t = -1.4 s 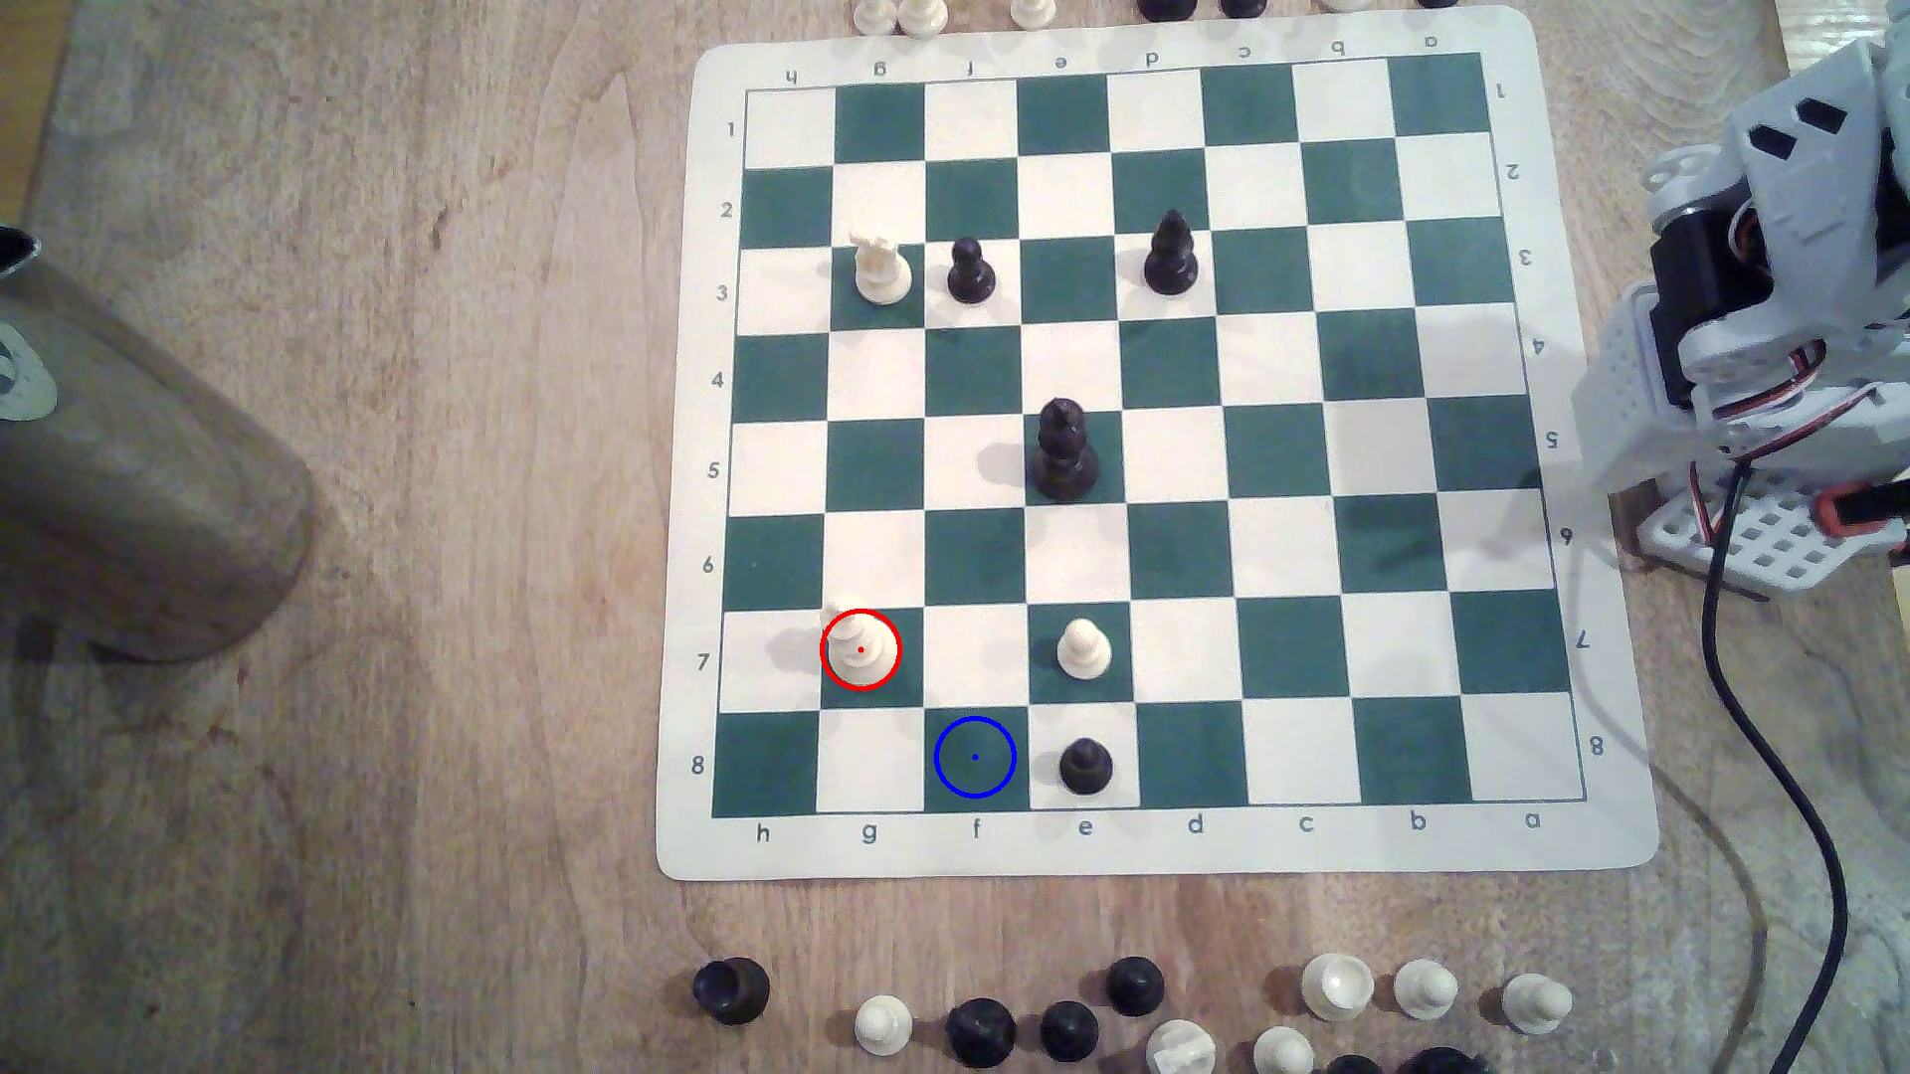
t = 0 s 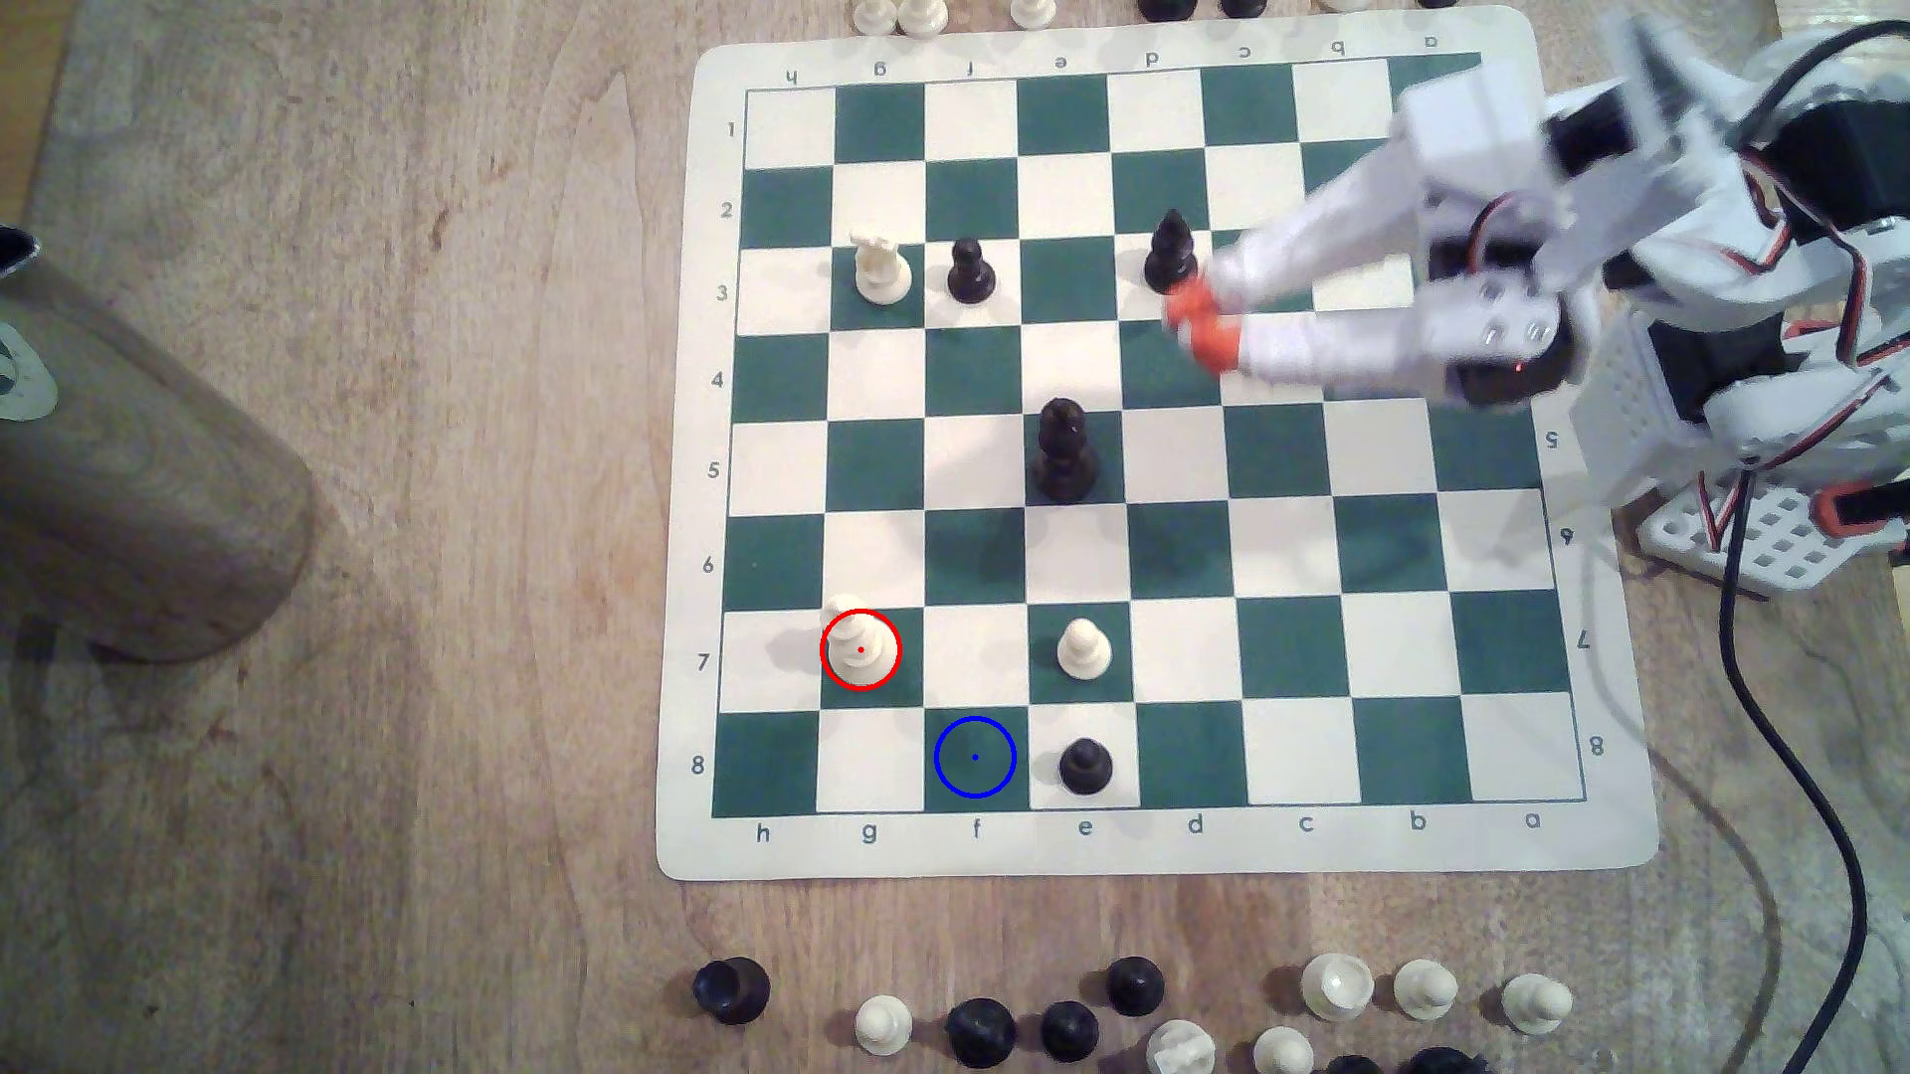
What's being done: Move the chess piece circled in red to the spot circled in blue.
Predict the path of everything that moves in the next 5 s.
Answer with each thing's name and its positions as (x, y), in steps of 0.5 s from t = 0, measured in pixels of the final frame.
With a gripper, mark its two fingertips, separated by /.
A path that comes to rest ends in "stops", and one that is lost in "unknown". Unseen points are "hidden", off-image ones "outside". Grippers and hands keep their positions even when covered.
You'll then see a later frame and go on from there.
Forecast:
white chess piece: (859, 641) (859, 641) (859, 641) (859, 641) (859, 641) (859, 641) (859, 641) (859, 641) (859, 641) (855, 630) (970, 751)
gripper: (1167, 340)/(1167, 341) (1160, 429)/(1160, 429) (1003, 510)/(1003, 510) (951, 603)/(953, 617) (932, 621)/(938, 667) (881, 612)/(885, 680) (837, 619)/(842, 681) (824, 601)/(827, 655) (828, 618)/(831, 644) (798, 571)/(800, 598) (934, 727)/(944, 755)

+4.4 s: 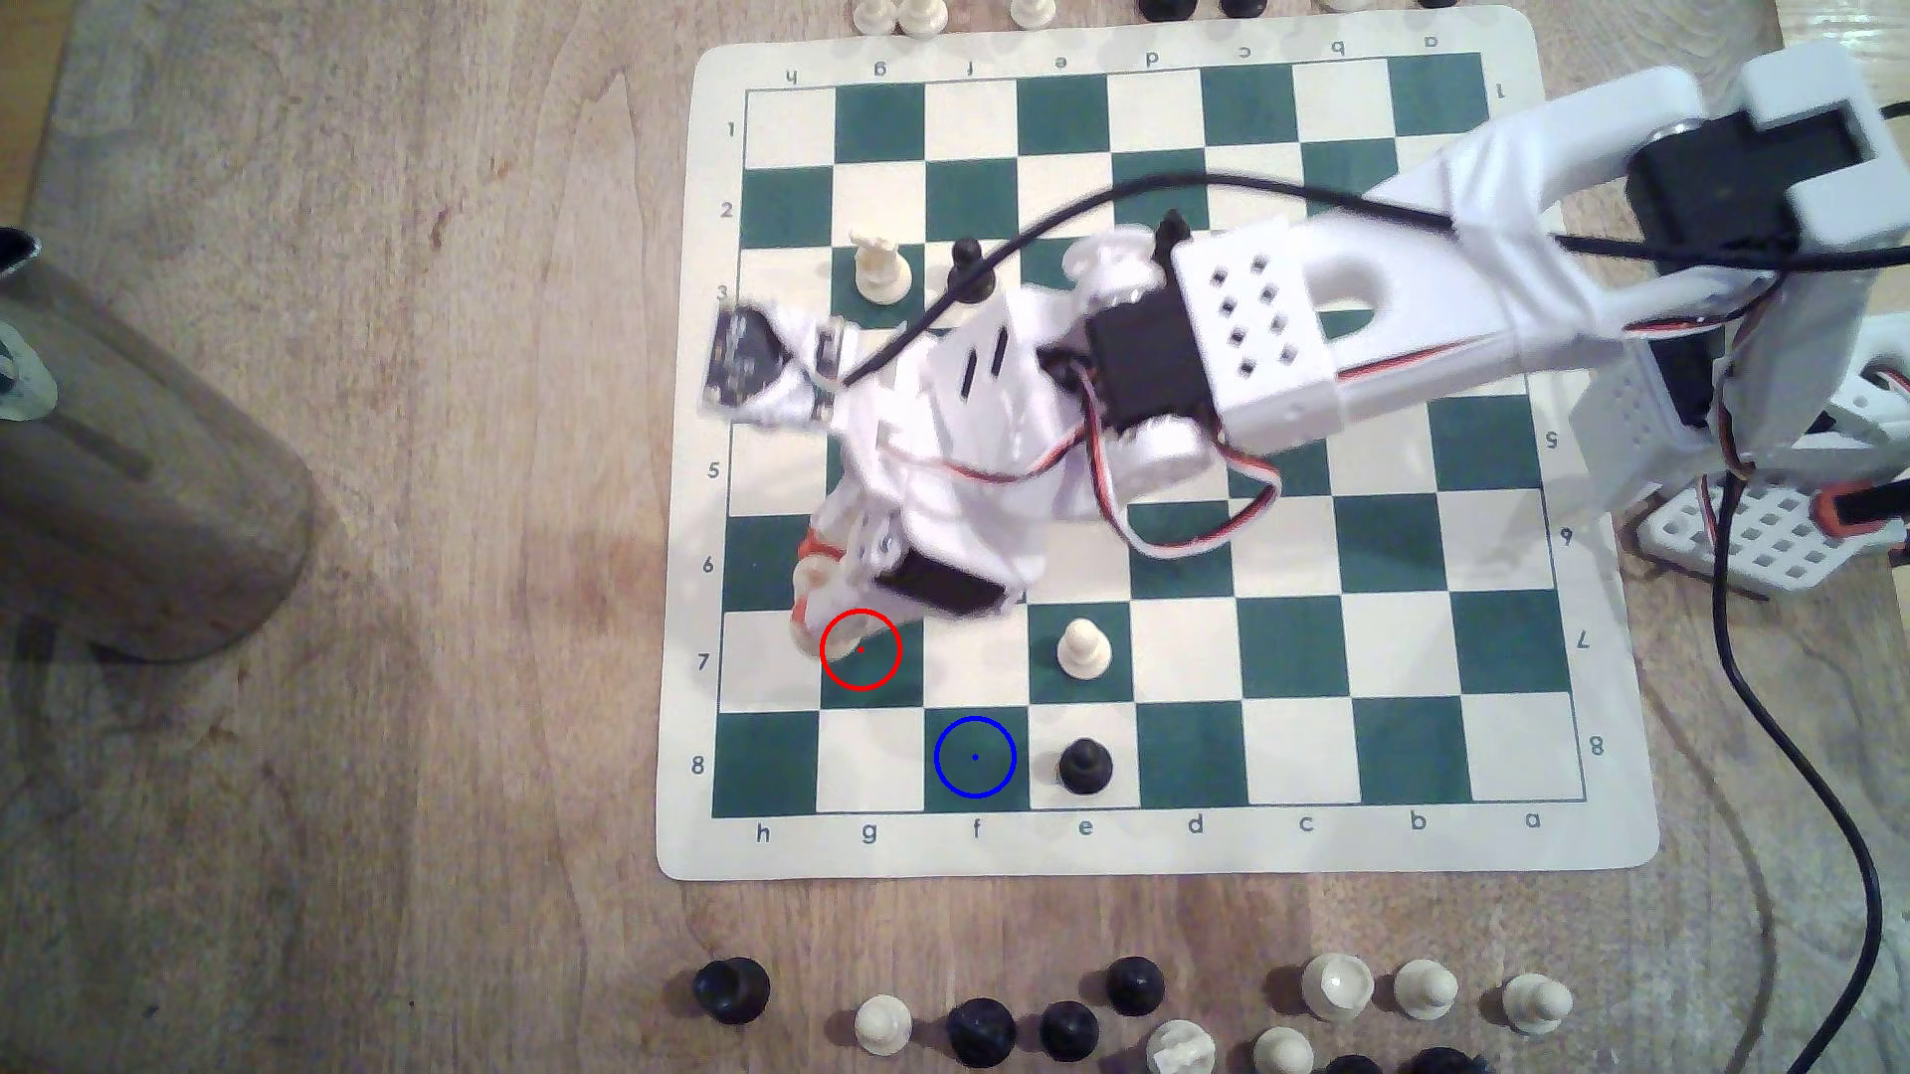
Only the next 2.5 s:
white chess piece: (827, 600) (970, 752) stops
gripper: (796, 579)/(798, 605) (932, 725)/(941, 753) (931, 725)/(939, 752) (943, 735)/(951, 761) (936, 730)/(944, 756) (950, 726)/(961, 762)

